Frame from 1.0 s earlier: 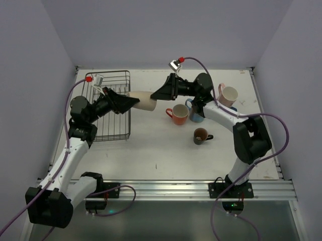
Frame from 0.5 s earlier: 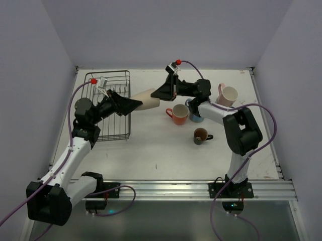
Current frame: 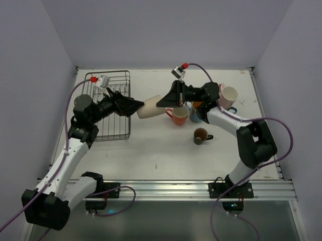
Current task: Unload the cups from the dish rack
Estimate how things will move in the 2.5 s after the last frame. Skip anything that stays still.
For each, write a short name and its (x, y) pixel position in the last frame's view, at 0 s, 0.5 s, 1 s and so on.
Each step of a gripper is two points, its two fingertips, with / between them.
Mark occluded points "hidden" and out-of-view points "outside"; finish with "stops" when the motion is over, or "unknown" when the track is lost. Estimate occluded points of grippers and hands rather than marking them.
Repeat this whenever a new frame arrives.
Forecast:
beige handleless cup: (151, 107) (167, 113) (188, 127) (188, 134) stops
robot's left gripper: (134, 99)/(143, 102) (107, 98)/(124, 95) (104, 104)/(121, 100) (104, 104)/(122, 100) (107, 105)/(124, 102) (131, 111)/(148, 113)
robot's right gripper: (156, 105)/(156, 105) (166, 112)/(166, 112) (179, 130)/(180, 130) (179, 134)/(180, 133) (172, 133)/(188, 128) (176, 127)/(193, 123)

